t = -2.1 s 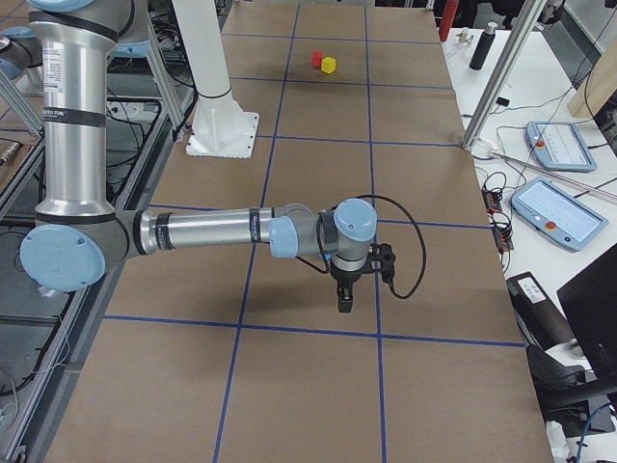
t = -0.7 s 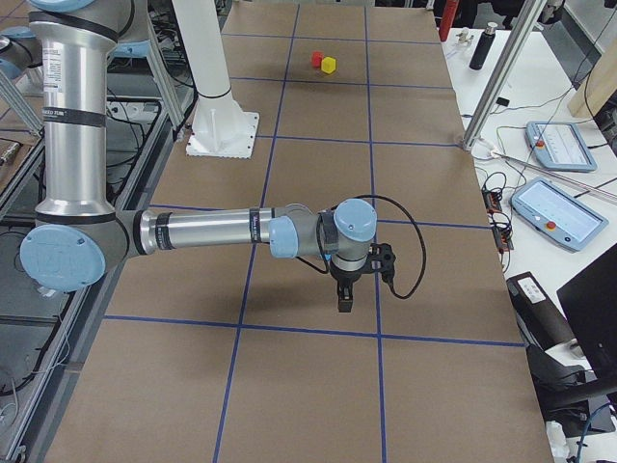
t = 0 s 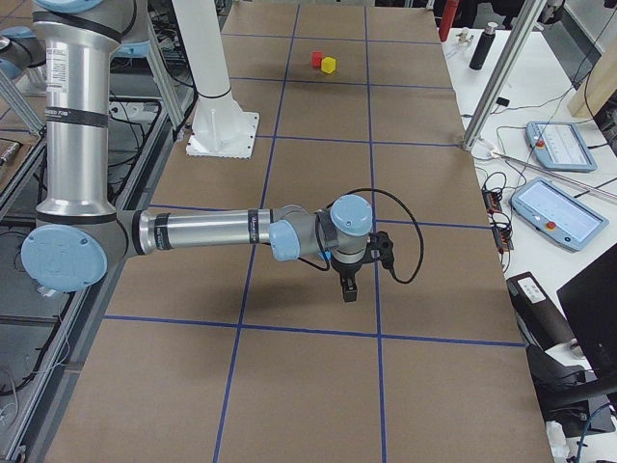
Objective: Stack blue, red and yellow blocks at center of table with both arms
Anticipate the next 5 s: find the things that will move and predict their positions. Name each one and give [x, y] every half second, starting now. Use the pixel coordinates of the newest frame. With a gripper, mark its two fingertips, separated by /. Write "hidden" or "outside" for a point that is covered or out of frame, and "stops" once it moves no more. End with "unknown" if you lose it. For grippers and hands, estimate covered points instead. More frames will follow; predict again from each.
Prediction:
blue block: [325, 250] [325, 250] [325, 250] [325, 250] [325, 250] [326, 247] [328, 242] [330, 237] [346, 186] [342, 157] [338, 131]
robot's right gripper: [341, 266]/[347, 296] [332, 252]/[343, 278] [320, 237]/[334, 259] [316, 233]/[330, 253] [316, 234]/[331, 251] [317, 238]/[331, 254] [318, 240]/[330, 253] [326, 229]/[335, 239] [344, 180]/[349, 191] [340, 133]/[341, 142] [337, 125]/[336, 133]

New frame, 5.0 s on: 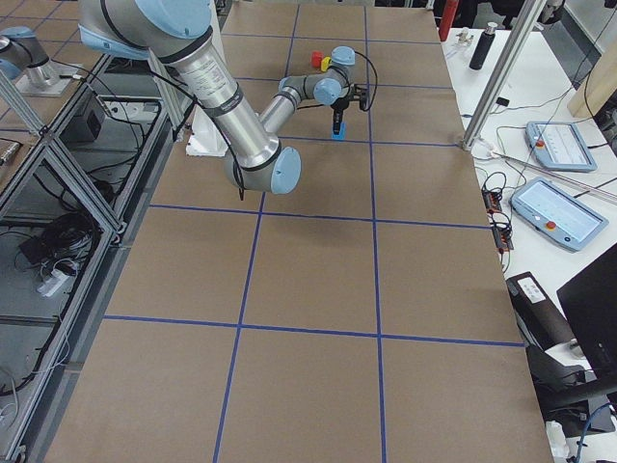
robot's left gripper: outside/[339, 1] outside/[339, 1] outside/[339, 1] outside/[339, 1] outside/[339, 1] outside/[339, 1] outside/[339, 1] outside/[340, 5] [335, 21]/[335, 28] [319, 42]/[317, 51] [315, 48]/[314, 57]
robot's right gripper: [337, 125]/[336, 133] [338, 127]/[337, 135] [339, 129]/[338, 137] [340, 129]/[340, 138] [340, 130]/[340, 138] [341, 131]/[341, 139] [341, 130]/[341, 139] [342, 121]/[342, 137] [339, 126]/[339, 143] [338, 134]/[337, 152] [337, 137]/[337, 155]

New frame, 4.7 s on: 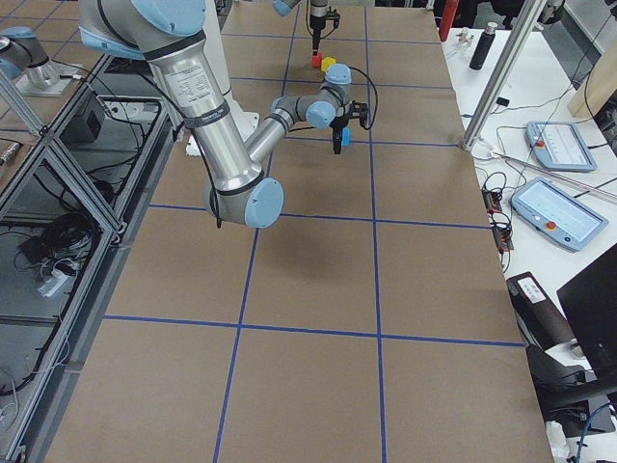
red block: [317, 59] [317, 59] [317, 59] [317, 59] [317, 59] [316, 58] [316, 58] [327, 74] [338, 91] [344, 105] [345, 116]
robot's left gripper: [316, 46]/[315, 55] [315, 48]/[313, 58] [316, 50]/[313, 59] [316, 51]/[313, 60] [316, 53]/[314, 61] [315, 55]/[314, 61] [313, 52]/[312, 57] [315, 54]/[315, 59] [331, 80]/[330, 86] [346, 103]/[346, 110] [346, 113]/[346, 120]
robot's right gripper: [338, 135]/[337, 153] [337, 140]/[336, 158] [336, 144]/[336, 162] [336, 145]/[336, 162] [336, 146]/[336, 163] [337, 145]/[336, 163] [336, 146]/[336, 163] [337, 157]/[336, 175] [340, 192]/[342, 212] [343, 221]/[347, 244] [343, 227]/[346, 250]

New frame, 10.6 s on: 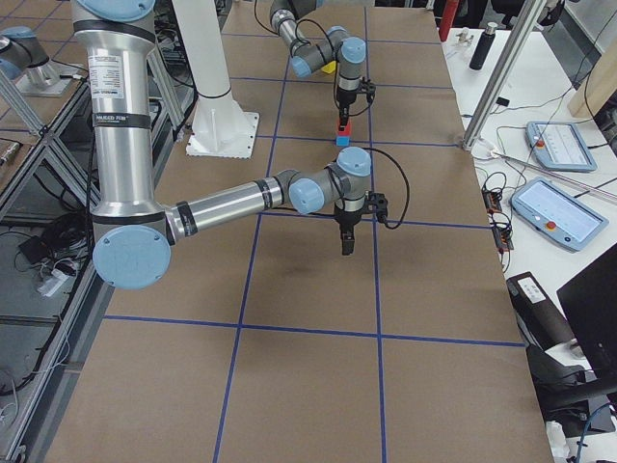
yellow block: [329, 65] [329, 65] [329, 65] [329, 65] [329, 65] [329, 65] [329, 65] [329, 65] [330, 66] [334, 70] [339, 74]
robot's left gripper: [342, 121]/[342, 130] [341, 120]/[342, 130] [342, 116]/[342, 130] [341, 93]/[340, 105] [336, 60]/[330, 71] [337, 49]/[326, 58] [337, 53]/[326, 61] [335, 56]/[325, 64] [334, 57]/[325, 65] [330, 62]/[325, 66] [341, 68]/[338, 73]

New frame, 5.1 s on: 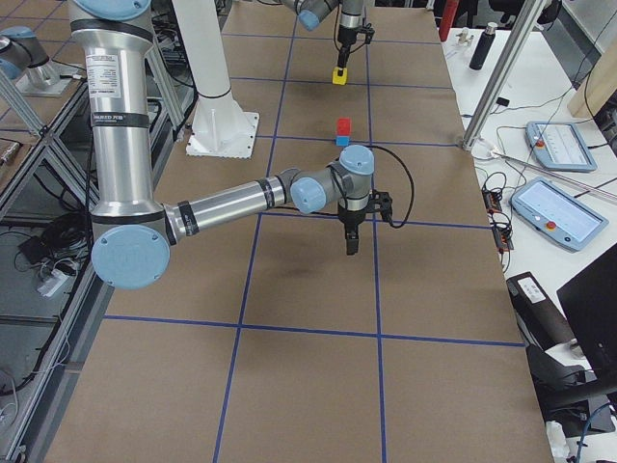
yellow block: [339, 75] [342, 92] [345, 110] [346, 116] stops
robot's left gripper: [342, 71]/[340, 75] [345, 94]/[346, 100] [346, 108]/[347, 116] stops

